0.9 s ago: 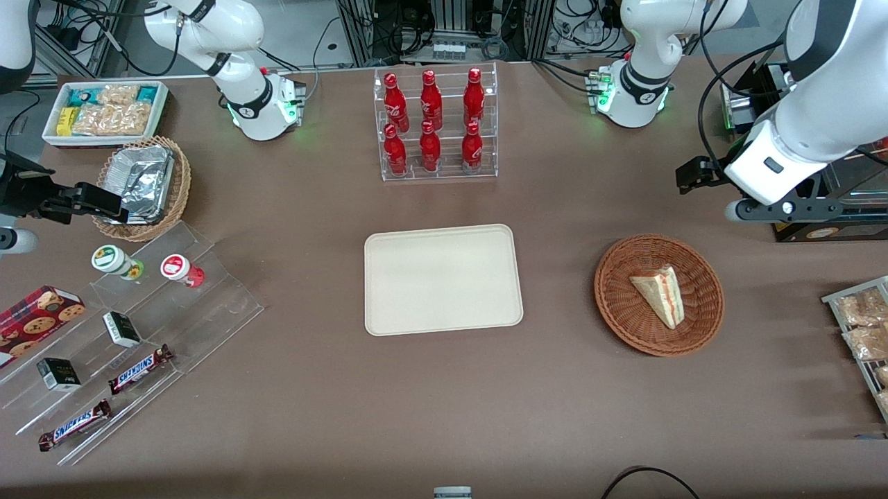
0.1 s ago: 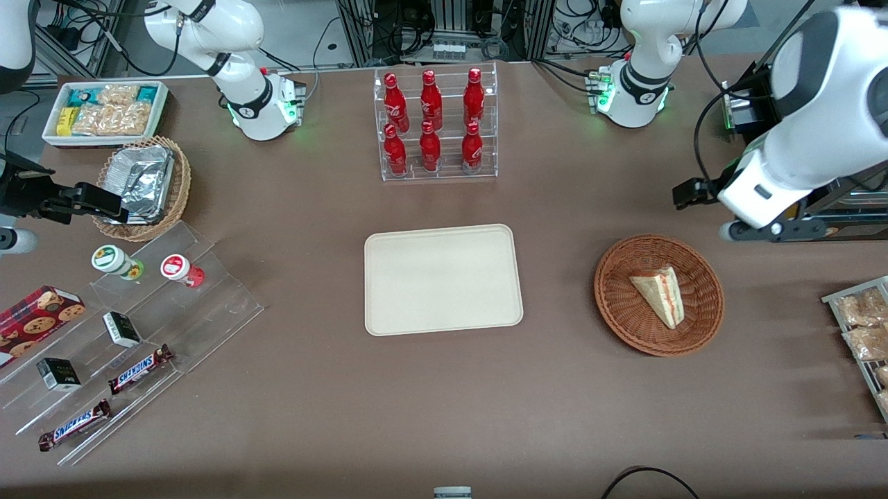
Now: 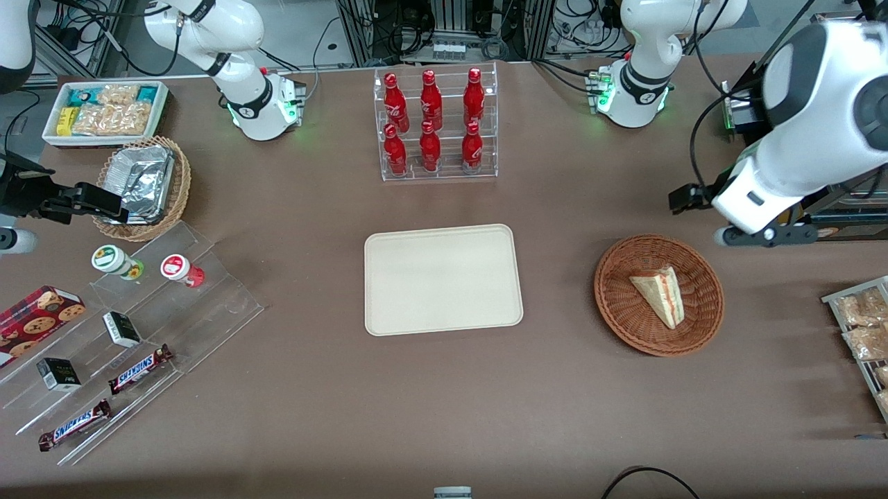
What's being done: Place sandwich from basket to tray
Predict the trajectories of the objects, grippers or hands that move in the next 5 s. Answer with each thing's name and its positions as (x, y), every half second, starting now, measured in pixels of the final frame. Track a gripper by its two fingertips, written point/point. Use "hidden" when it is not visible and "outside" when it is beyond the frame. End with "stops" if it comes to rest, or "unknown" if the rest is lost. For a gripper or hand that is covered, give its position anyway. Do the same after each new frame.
triangular sandwich: (660, 294) (660, 294) (660, 294) (660, 294) (660, 294) (660, 295) (653, 295) (604, 290) (533, 285) (483, 285) (464, 285)
gripper: (676, 210)/(726, 208) (654, 242)/(699, 240) (654, 257)/(695, 253) (660, 282)/(691, 264) (653, 286)/(682, 266) (650, 287)/(670, 272) (653, 283)/(661, 277) (604, 272)/(610, 270) (526, 256)/(533, 255) (475, 260)/(481, 259) (449, 267)/(455, 266)

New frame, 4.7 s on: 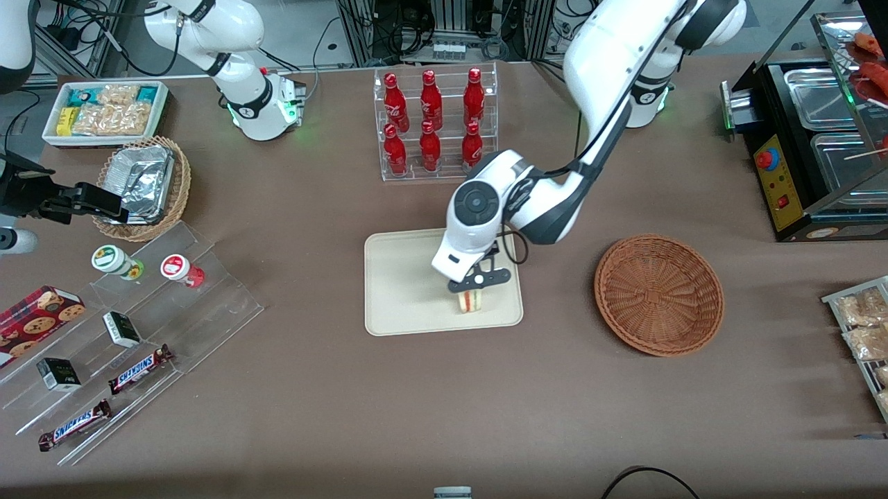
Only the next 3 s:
triangular sandwich: (469, 286) (461, 284) (453, 283) (448, 282) stops
gripper: (463, 264)/(469, 263) (446, 266)/(452, 264) (439, 263)/(451, 260) (431, 268)/(469, 258) (486, 280)/(529, 269) (528, 286)/(573, 279) (536, 274)/(582, 267)

